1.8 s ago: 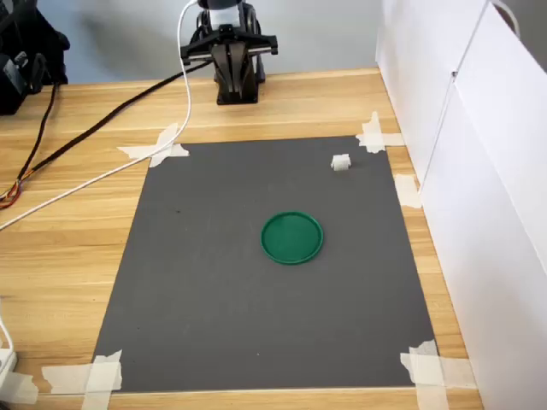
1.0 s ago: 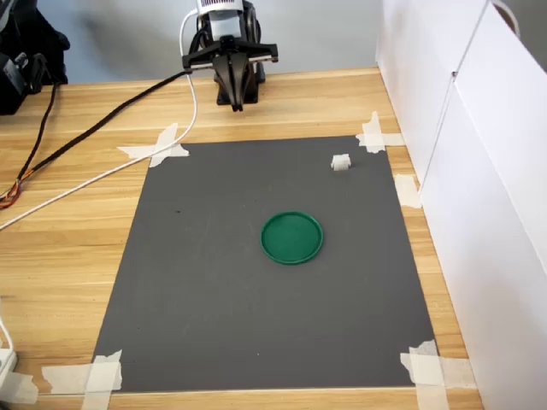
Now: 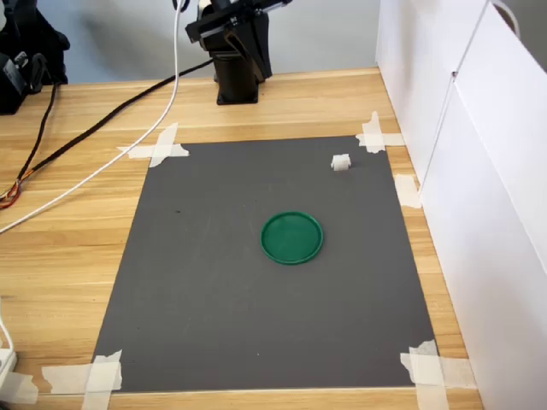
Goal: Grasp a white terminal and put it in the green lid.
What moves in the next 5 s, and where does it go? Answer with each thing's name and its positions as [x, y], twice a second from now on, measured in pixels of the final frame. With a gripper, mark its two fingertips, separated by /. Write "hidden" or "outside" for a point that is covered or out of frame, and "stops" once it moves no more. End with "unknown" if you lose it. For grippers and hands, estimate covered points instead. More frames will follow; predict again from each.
gripper: [267, 78]/[267, 78] [291, 62]/[291, 62] [336, 49]/[336, 49] [332, 54]/[331, 70] [342, 46]/[343, 76] [327, 90]/[326, 120] [341, 108]/[343, 138] [340, 129]/[342, 159] [338, 134]/[339, 163] [346, 141]/[346, 169] [341, 147]/[344, 176]

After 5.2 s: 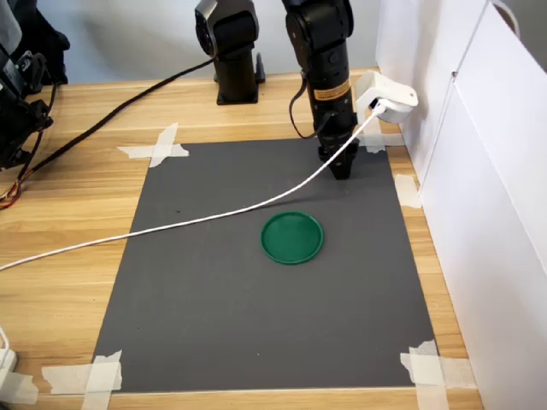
white terminal: hidden [341, 162] [331, 134] [297, 183] [291, 217] [290, 227] [292, 233] stops
gripper: [341, 150]/[343, 176] [343, 159]/[343, 165] [330, 135]/[327, 140] [299, 180]/[295, 185] [293, 215]/[288, 220] [293, 224]/[287, 231] [307, 212]/[280, 238] [235, 114]/[230, 114] [152, 22]/[152, 22] [189, 57]/[189, 57] [200, 78]/[200, 78]

